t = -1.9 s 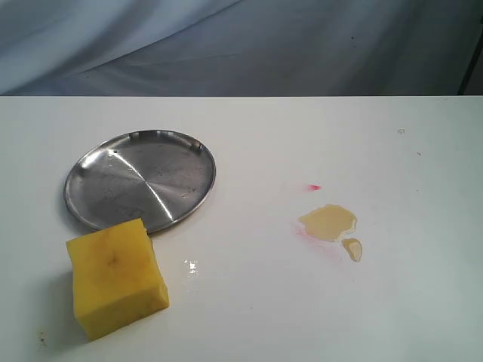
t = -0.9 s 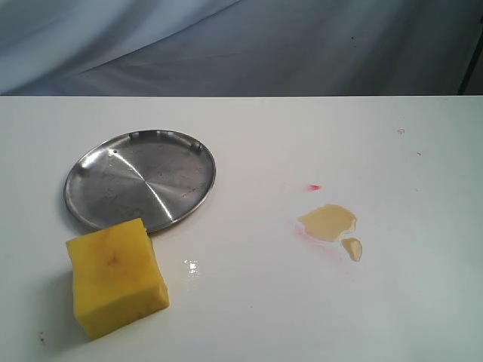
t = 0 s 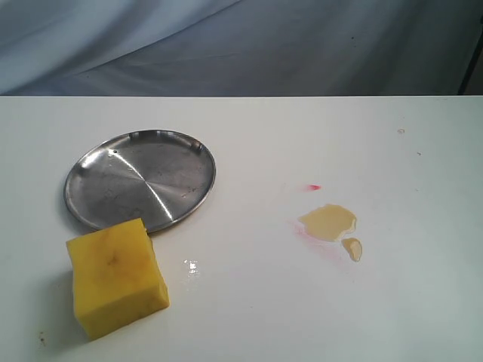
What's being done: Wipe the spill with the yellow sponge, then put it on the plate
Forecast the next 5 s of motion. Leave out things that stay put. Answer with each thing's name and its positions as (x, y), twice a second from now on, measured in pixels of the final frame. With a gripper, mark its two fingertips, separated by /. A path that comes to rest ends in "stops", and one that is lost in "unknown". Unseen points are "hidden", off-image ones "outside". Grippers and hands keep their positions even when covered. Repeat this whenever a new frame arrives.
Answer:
yellow sponge: (117, 278) (117, 278) (117, 278) (117, 278) (117, 278) (117, 278) (117, 278) (117, 279) (160, 234) (218, 194) (271, 191)
robot's left gripper: outside outside outside outside outside (60, 259)/(76, 256) (58, 282)/(120, 256) (72, 285)/(127, 259) (140, 247)/(148, 244) (211, 169)/(217, 169) (273, 175)/(278, 177)

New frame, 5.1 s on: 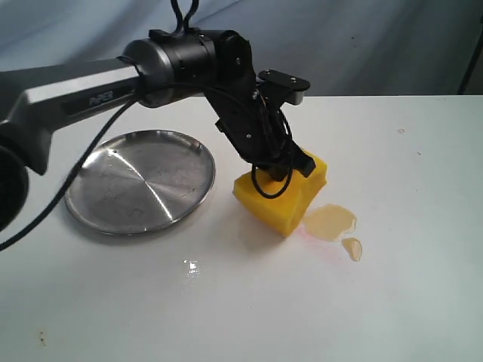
yellow sponge: (281, 192) (297, 200) (314, 211) (335, 237) (339, 235) (332, 214) (326, 197) (330, 198) (334, 200) (295, 182) (313, 199)
robot's left gripper: (280, 177)/(285, 179) (285, 183)/(289, 186) (316, 196)/(320, 200) (347, 228)/(351, 232) (310, 204)/(313, 208) (279, 186)/(282, 189) (343, 178)/(346, 181) (364, 214)/(367, 217) (340, 200)/(343, 203) (284, 176)/(288, 178) (312, 196)/(315, 199)

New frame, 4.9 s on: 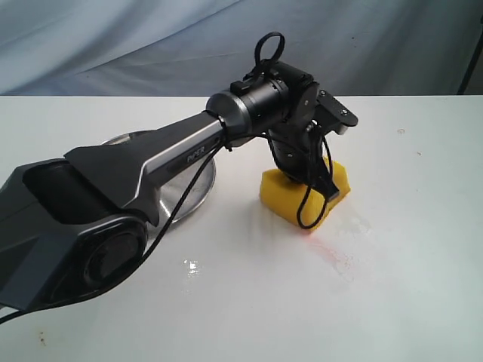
yellow sponge: (305, 192) (343, 228) (316, 212) (288, 198) (264, 182) (248, 165) (217, 131) (144, 147) (121, 179) (135, 184) (143, 181)
round steel plate: (140, 182) (140, 182) (140, 182) (140, 182) (138, 181) (133, 179) (131, 178) (131, 178) (131, 178) (134, 179) (139, 181)
robot's left gripper: (304, 190)/(307, 193) (347, 221)/(350, 224) (314, 210)/(316, 213) (276, 193)/(279, 195) (258, 183)/(261, 186) (242, 160)/(244, 162) (237, 98)/(240, 100) (141, 134)/(144, 136) (127, 163)/(130, 164) (114, 168)/(147, 174) (107, 139)/(152, 148)

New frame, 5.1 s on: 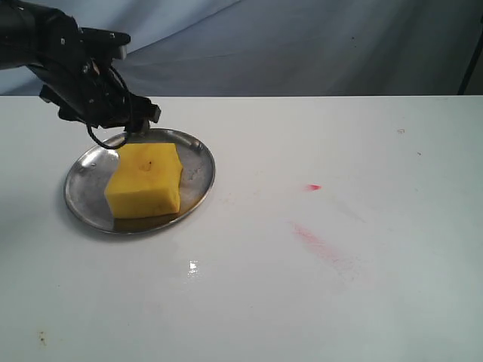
robot's left gripper: (104, 127)/(150, 136) (93, 60)/(103, 61) outside outside outside stops

